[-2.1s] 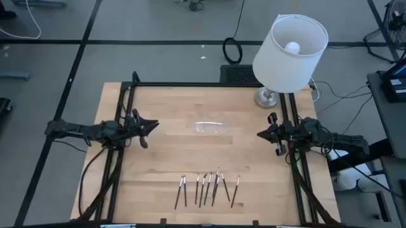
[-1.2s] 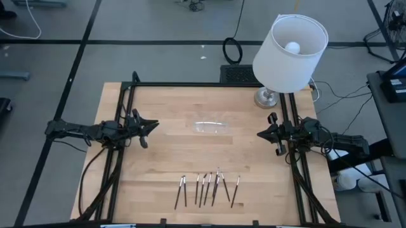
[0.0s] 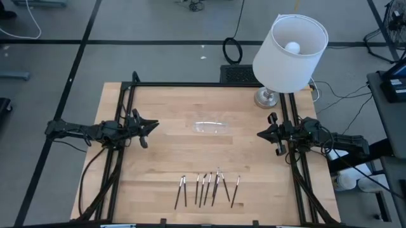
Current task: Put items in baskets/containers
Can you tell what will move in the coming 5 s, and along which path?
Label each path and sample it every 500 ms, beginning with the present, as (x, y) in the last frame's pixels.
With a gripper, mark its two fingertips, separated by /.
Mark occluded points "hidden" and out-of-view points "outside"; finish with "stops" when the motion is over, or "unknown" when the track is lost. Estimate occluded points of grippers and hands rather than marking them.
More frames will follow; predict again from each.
robot's left gripper: (158, 121)/(159, 123) (158, 121)/(159, 123) (158, 121)/(159, 123) (158, 121)/(159, 123) (158, 121)/(159, 123) (158, 121)/(159, 123) (158, 121)/(159, 123) (158, 121)/(159, 123) (157, 119)/(158, 121) (157, 125)/(156, 128) (159, 132)/(158, 134)

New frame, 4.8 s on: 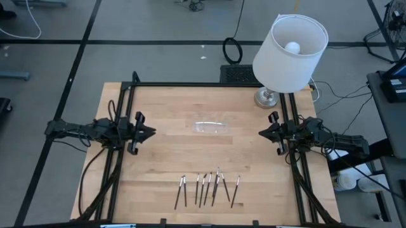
robot's left gripper: (156, 129)/(155, 132) (163, 129)/(163, 132) stops
robot's right gripper: (259, 134)/(259, 134) (259, 133)/(259, 133) (250, 141)/(250, 141) (245, 164)/(244, 161) (243, 179)/(238, 173) (242, 182)/(237, 177) (239, 181)/(234, 176) (241, 182)/(236, 177) (241, 180)/(236, 175) (240, 182)/(236, 178) (242, 180)/(238, 176)

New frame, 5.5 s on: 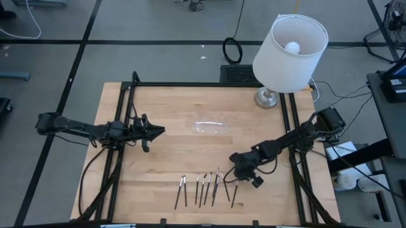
black-handled makeup brush: (235, 192) (232, 189) (235, 185) (236, 168) (223, 131) hidden hidden hidden hidden hidden (222, 119)
black-handled makeup brush: (225, 187) (219, 185) stops
robot's right gripper: (244, 178)/(241, 175) (245, 176)/(245, 175) (246, 177)/(246, 177) (240, 161)/(240, 161) (231, 122)/(231, 122) (236, 105)/(236, 105) (237, 107)/(237, 107) (235, 107)/(235, 107) (231, 113)/(231, 112) (237, 107)/(234, 103) (241, 142)/(238, 135)

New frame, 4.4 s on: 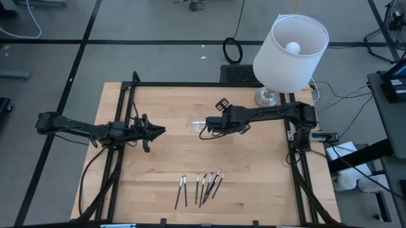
robot's right gripper: (236, 111)/(233, 108) (242, 128)/(240, 121) (235, 174)/(231, 168) (228, 167)/(226, 161) (227, 167)/(224, 161) (231, 174)/(228, 169) (228, 172)/(226, 169) (226, 173)/(223, 169) (226, 173)/(224, 170) (228, 170)/(228, 170) (230, 173)/(230, 173)

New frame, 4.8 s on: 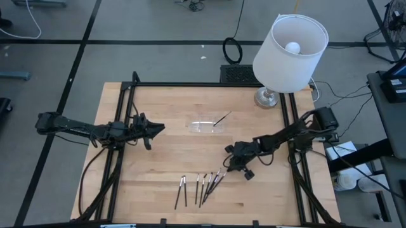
black-handled makeup brush: (217, 184) (223, 187) (229, 191) (232, 193) (234, 196) (232, 194) (230, 191) (230, 189) (232, 186) (234, 188) (236, 189)
robot's right gripper: (228, 171)/(228, 171) (231, 173)/(231, 173) (235, 176)/(234, 175) (240, 192)/(235, 186) (239, 198)/(234, 193) (241, 187)/(239, 185) (239, 181)/(238, 180) (240, 181)/(240, 181) (237, 178)/(237, 177) (235, 175)/(235, 175) (249, 190)/(249, 190)

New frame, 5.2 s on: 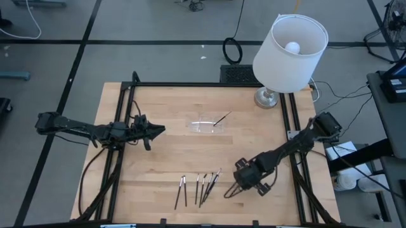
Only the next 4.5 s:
black-handled makeup brush: (237, 188) (232, 185) (226, 186) stops
robot's left gripper: (165, 127)/(166, 129) (165, 127)/(166, 129) (165, 127)/(166, 129) (165, 127)/(166, 129) (165, 127)/(166, 129) (165, 129)/(166, 132) (166, 134)/(166, 137) stops
robot's right gripper: (247, 181)/(247, 181) (234, 163)/(234, 163) (228, 169)/(228, 169) (224, 195)/(224, 195) (221, 192)/(221, 192) (217, 188)/(217, 188) (217, 192)/(217, 192) (214, 203)/(214, 203) (224, 200)/(224, 200) (231, 196)/(231, 196)

